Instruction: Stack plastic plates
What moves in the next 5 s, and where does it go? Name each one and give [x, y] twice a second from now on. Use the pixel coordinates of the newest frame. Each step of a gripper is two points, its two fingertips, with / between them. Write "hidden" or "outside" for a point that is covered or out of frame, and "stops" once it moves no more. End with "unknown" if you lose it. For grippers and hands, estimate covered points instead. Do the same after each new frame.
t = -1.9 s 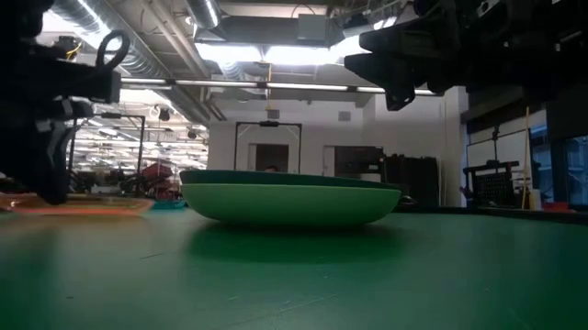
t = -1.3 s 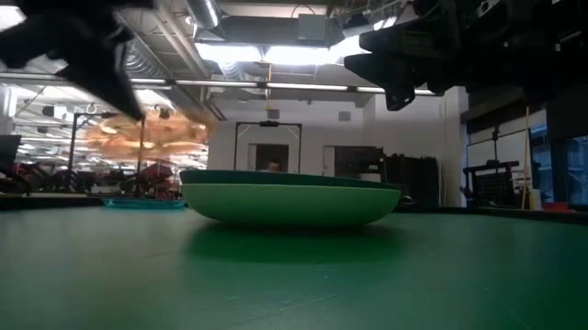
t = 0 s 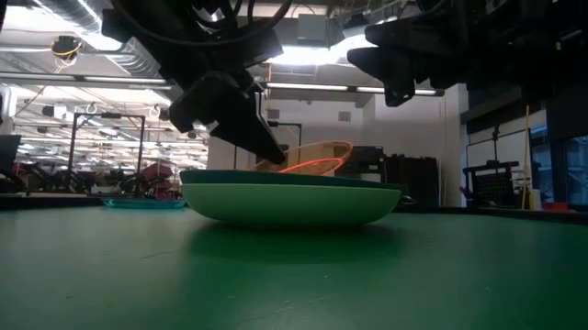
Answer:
translucent teal plate: [144, 204] [144, 204] [144, 204] [144, 204] [144, 204] [144, 203] [144, 203] [161, 182] [214, 151] [268, 134] [287, 151]
robot's left gripper: [281, 159]/[281, 159] [284, 146]/[283, 149] [232, 87]/[230, 87] [184, 141]/[186, 144] [159, 186]/[163, 190] [151, 200]/[154, 205] [152, 207]/[153, 207] [168, 175]/[168, 175] [214, 135]/[214, 135] [253, 109]/[253, 109] [269, 133]/[269, 133]
robot's right gripper: [363, 38]/[348, 59] [363, 41]/[348, 61] [363, 45]/[348, 65] [358, 49]/[346, 68] [357, 56]/[345, 74] [353, 66]/[343, 82] [353, 65]/[343, 81] [352, 66]/[343, 83] [348, 69]/[340, 84] [356, 1]/[347, 23] outside

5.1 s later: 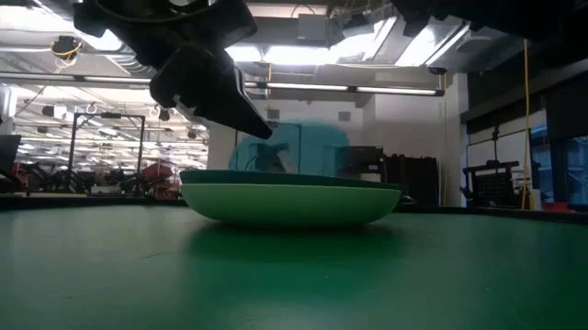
translucent pink plate: hidden hidden hidden hidden hidden hidden hidden [2, 158] [73, 143] [260, 116] [292, 144]
robot's left gripper: [269, 134]/[269, 134] [237, 134]/[234, 135] [94, 104]/[76, 87] outside outside outside outside outside [64, 126]/[64, 126] [219, 100]/[219, 100] [250, 125]/[251, 125]

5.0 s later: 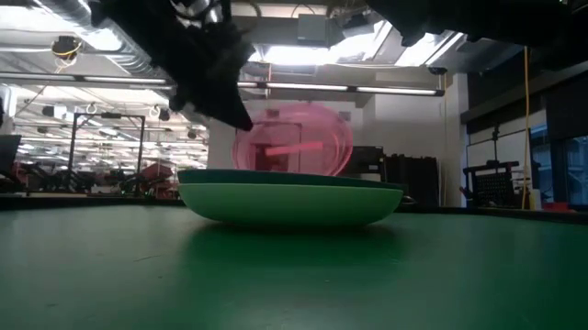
translucent orange plate: hidden hidden hidden hidden hidden hidden hidden hidden [423, 82] [287, 122] [291, 155]
robot's left gripper: [250, 125]/[251, 125] [251, 133]/[256, 131] [221, 104]/[223, 101] [167, 101]/[159, 90] [172, 100]/[166, 90] stops
robot's right gripper: outside outside [359, 3]/[354, 17] [369, 73]/[361, 87] outside outside outside outside [436, 94]/[436, 95] [328, 114]/[328, 114] [326, 147]/[327, 148]

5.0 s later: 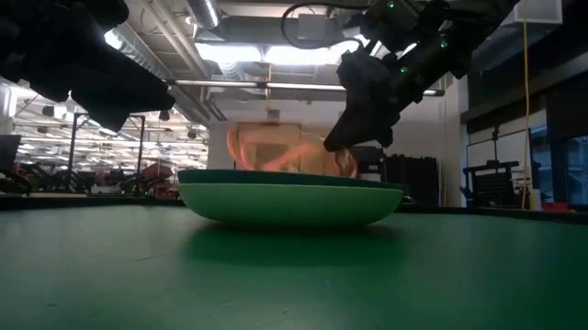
robot's left gripper: [172, 102]/[165, 92] [185, 66]/[179, 53] [204, 70]/[201, 63] [197, 97]/[196, 95] [173, 98]/[173, 98] [162, 86]/[162, 86] [155, 70]/[155, 70] [156, 78]/[156, 78] stops
robot's right gripper: [326, 147]/[327, 148] [345, 122]/[348, 134] [378, 112]/[378, 120] [402, 81]/[402, 93] [434, 98]/[434, 99] [464, 73]/[463, 74] [467, 91]/[467, 91] stops

